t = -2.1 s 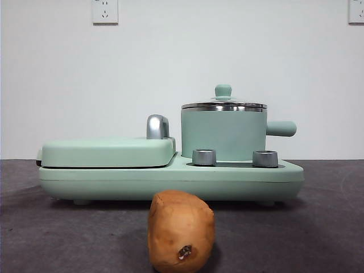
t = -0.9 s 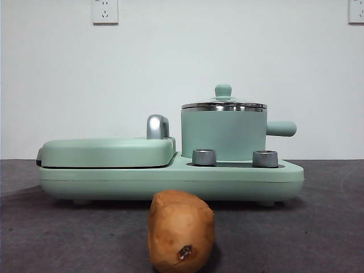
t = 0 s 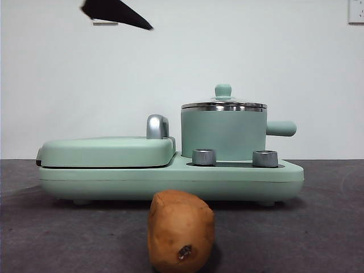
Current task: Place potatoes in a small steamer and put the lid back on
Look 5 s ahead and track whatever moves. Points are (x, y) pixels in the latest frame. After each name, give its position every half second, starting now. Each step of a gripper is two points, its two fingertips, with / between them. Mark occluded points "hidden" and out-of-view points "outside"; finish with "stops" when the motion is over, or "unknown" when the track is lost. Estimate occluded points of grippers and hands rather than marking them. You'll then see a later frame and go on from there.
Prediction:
orange-brown potato: (181, 231) (181, 231) (181, 231) (181, 231) (181, 231) (181, 231) (181, 231) (181, 231) (181, 232) (181, 205) (193, 108)
glass lid with green knob: (224, 101) (224, 101) (224, 101) (224, 101) (224, 101) (218, 82) (176, 40) (112, 18) (84, 43) (67, 36) (62, 28)
left gripper: (153, 29)/(192, 0) (190, 60)/(230, 39) (207, 91)/(245, 81) (214, 97)/(241, 91) (215, 97)/(237, 94) (209, 75)/(228, 73) (201, 46)/(220, 44) outside (75, 28)/(105, 27) (60, 19)/(90, 19) (54, 9)/(84, 8)
right gripper: outside outside outside outside outside outside outside (156, 115)/(231, 143) (137, 221)/(217, 219) (150, 216)/(206, 204) (169, 115)/(211, 111)

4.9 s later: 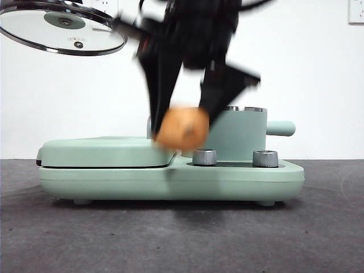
orange-brown potato: (181, 129) (220, 59) hidden hidden hidden hidden hidden hidden hidden hidden hidden
glass lid with green knob: (61, 28) (64, 26) (64, 27) (66, 26) (73, 22) (95, 22) (150, 40) (198, 63) (218, 85) (221, 96) (224, 98)
left gripper: (53, 10)/(83, 9) (56, 7)/(85, 7) (56, 8)/(85, 7) (58, 6)/(87, 6) outside outside (139, 26)/(165, 23) (187, 52)/(209, 48) (209, 77)/(228, 74) (213, 88)/(231, 87) (215, 92)/(234, 90)
right gripper: (155, 135)/(202, 131) (203, 65)/(234, 63) (217, 117)/(241, 118) (214, 127)/(244, 130) (216, 76)/(248, 83) (258, 11)/(295, 20) outside outside outside outside outside

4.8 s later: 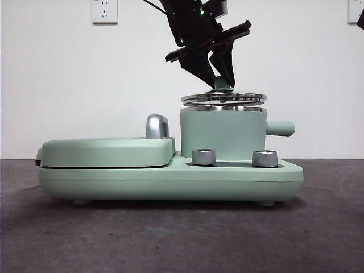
left gripper: (215, 89)/(234, 87) (215, 96)/(234, 94) (189, 59)/(218, 46) (173, 37)/(208, 16) outside outside outside outside outside outside outside

